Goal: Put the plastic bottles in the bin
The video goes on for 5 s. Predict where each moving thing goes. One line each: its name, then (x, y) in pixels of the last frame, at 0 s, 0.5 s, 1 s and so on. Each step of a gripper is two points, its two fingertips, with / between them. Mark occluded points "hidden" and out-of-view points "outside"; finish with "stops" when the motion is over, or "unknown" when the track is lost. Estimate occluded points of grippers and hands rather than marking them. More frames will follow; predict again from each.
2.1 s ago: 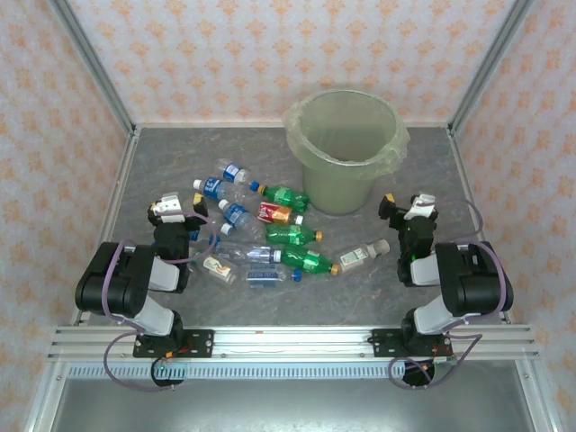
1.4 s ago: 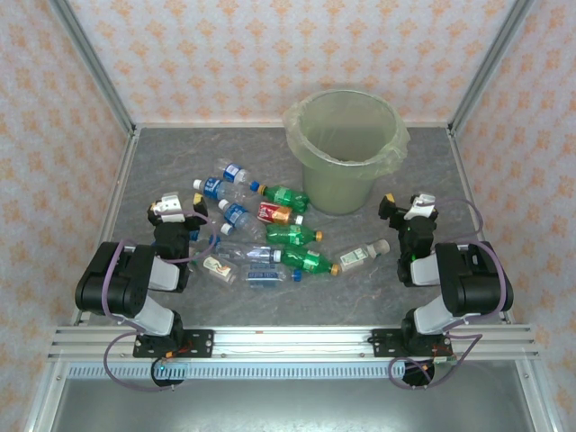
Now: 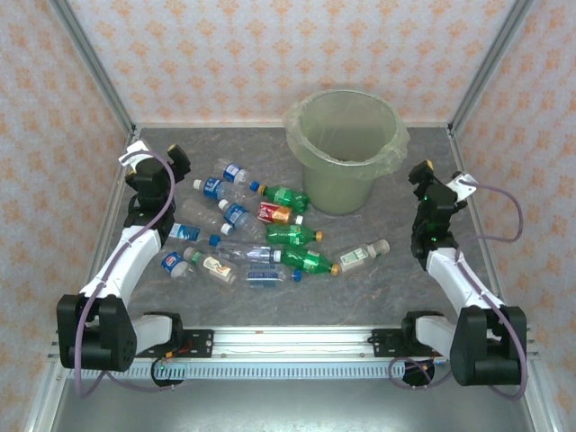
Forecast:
clear bottle with white label: (363, 256) (363, 256) (363, 256) (363, 256) (364, 256) (365, 255) (370, 233) (382, 183) (393, 133) (379, 110) (356, 126)
robot's left gripper: (141, 167)/(171, 149) (176, 190)/(204, 175) (206, 209)/(234, 200) (213, 218)/(241, 210) (213, 228)/(241, 219) (224, 231)/(251, 221) (228, 214)/(254, 204) (230, 182)/(259, 171) (225, 162)/(256, 153) (217, 161)/(249, 152) (214, 168)/(246, 158)
robot's right gripper: (430, 165)/(454, 188) (411, 178)/(430, 203) (378, 204)/(398, 228) (358, 236)/(375, 261) (350, 251)/(368, 274) (354, 255)/(366, 270) (358, 243)/(370, 257) (390, 188)/(401, 203) (401, 121)/(418, 134) (365, 106)/(382, 116) (351, 107)/(372, 118)

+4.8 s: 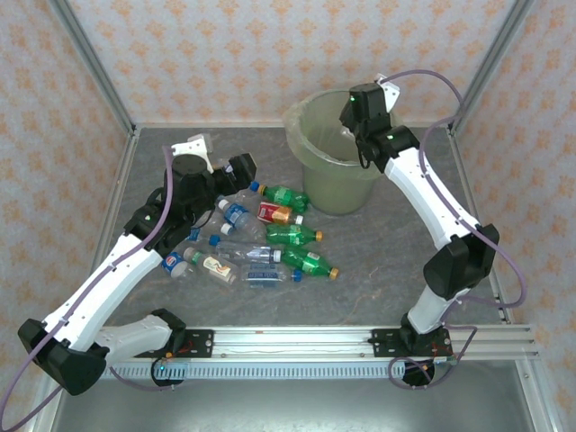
clear bottle with white label: (364, 110) (343, 151) hidden hidden hidden hidden hidden hidden hidden hidden hidden
clear Pepsi bottle with blue cap: (174, 264) (174, 264) (174, 264) (174, 264) (174, 264) (174, 264) (174, 264) (173, 262) (172, 248) (178, 202) (237, 138)
robot's left gripper: (215, 167)/(247, 158) (213, 170)/(246, 160) (215, 177)/(247, 168) (205, 205)/(234, 189) (167, 248)/(191, 222) (160, 265)/(178, 243) (164, 273)/(180, 253) (169, 276)/(182, 260) (167, 263)/(178, 249) (168, 208)/(178, 193) (233, 146)/(247, 135)
robot's right gripper: (354, 108)/(371, 117) (347, 103)/(375, 118) (353, 100)/(385, 119) (344, 112)/(379, 124) (305, 138)/(338, 138) (300, 143)/(333, 141) (302, 147)/(335, 145) (301, 148)/(335, 146) (302, 147)/(335, 145) (304, 143)/(338, 142) (328, 139)/(365, 141)

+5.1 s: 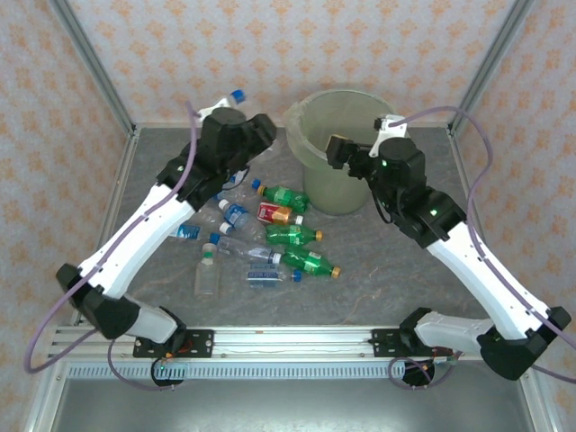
clear Pepsi bottle with blue cap: (252, 125) (314, 113) (340, 109) (342, 134) hidden hidden hidden hidden hidden hidden hidden
robot's left gripper: (252, 133)/(266, 123) (318, 108)/(335, 102) (332, 116)/(348, 112) (324, 116)/(354, 109) (281, 105)/(318, 95) (211, 160)/(244, 143) (189, 232)/(218, 213) (190, 271)/(219, 255) (195, 286)/(221, 274) (201, 286)/(224, 275) (202, 280)/(219, 272)
robot's right gripper: (337, 138)/(374, 142) (371, 138)/(410, 148) (379, 141)/(418, 152) (373, 140)/(411, 149) (353, 137)/(391, 143) (318, 141)/(352, 142) (290, 147)/(322, 144) (281, 149)/(312, 146) stops

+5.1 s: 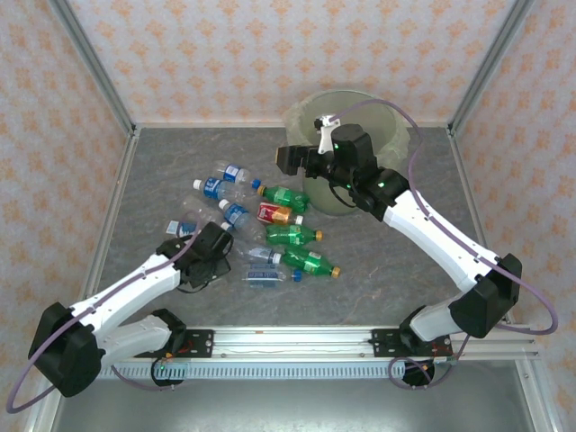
square clear bottle with green neck band: (208, 263) (220, 221) (255, 174) (303, 126) (337, 110) (351, 142) hidden hidden hidden hidden hidden
robot's left gripper: (203, 274)/(220, 266) (211, 228)/(229, 218) (241, 169)/(258, 161) (297, 117)/(314, 110) (332, 116)/(348, 111) (321, 116)/(351, 109) (268, 115)/(301, 104) (221, 149)/(252, 134) (193, 179)/(223, 161) (171, 197)/(200, 178) (164, 205)/(193, 185)
robot's right gripper: (281, 152)/(311, 149) (283, 151)/(315, 148) (311, 143)/(346, 143) (341, 144)/(378, 148) (358, 146)/(395, 153) (354, 147)/(391, 154) (333, 150)/(369, 154) (298, 173)/(332, 169) (256, 235)/(285, 214) (255, 280)/(270, 257) (256, 285)/(269, 263)

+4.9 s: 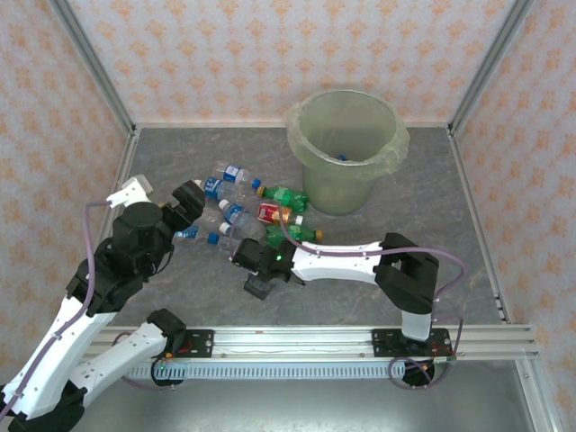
clear bottle with dark blue label and blue cap: (271, 275) (269, 273) (266, 270) (267, 261) (291, 216) (340, 137) (341, 123) hidden hidden hidden hidden
robot's left gripper: (165, 205)/(194, 185) (165, 206)/(194, 187) (165, 206)/(194, 187) (174, 196)/(205, 178) (198, 179)/(230, 164) (220, 169)/(251, 157) (230, 161)/(260, 150) (231, 158)/(261, 147) (228, 151)/(260, 136) (216, 158)/(245, 138) (186, 200)/(209, 176)
robot's right gripper: (256, 285)/(269, 263) (256, 288)/(267, 269) (257, 284)/(265, 270) (255, 254)/(267, 241) (282, 200)/(299, 192) (335, 126)/(354, 127) (341, 108)/(359, 112) (330, 108)/(351, 113) (324, 109)/(357, 116) (330, 107)/(364, 114) (326, 115)/(359, 120)

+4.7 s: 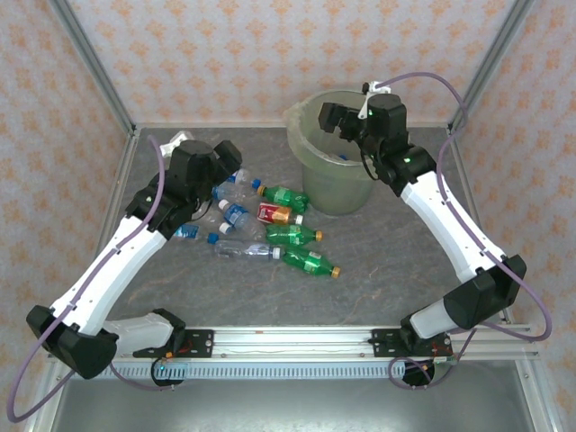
clear bottle with light blue label and blue cap: (187, 231) (187, 231) (187, 231) (187, 232) (186, 232) (185, 231) (183, 228) (180, 213) (191, 177) (247, 131) (308, 104)
robot's left gripper: (203, 172)/(229, 150) (177, 216)/(197, 192) (171, 242)/(185, 219) (177, 244)/(190, 223) (181, 241)/(194, 222) (183, 238)/(193, 223) (181, 231)/(188, 219) (176, 219)/(182, 206) (179, 184)/(186, 171) (241, 137)/(251, 126) (309, 101)/(320, 92)
robot's right gripper: (328, 108)/(362, 114) (320, 117)/(353, 121) (293, 138)/(325, 136) (294, 139)/(327, 135) (295, 140)/(328, 137) (293, 142)/(326, 138) (295, 144)/(328, 141) (300, 145)/(334, 142) (317, 137)/(353, 139) (343, 135)/(380, 142) (363, 140)/(400, 149)

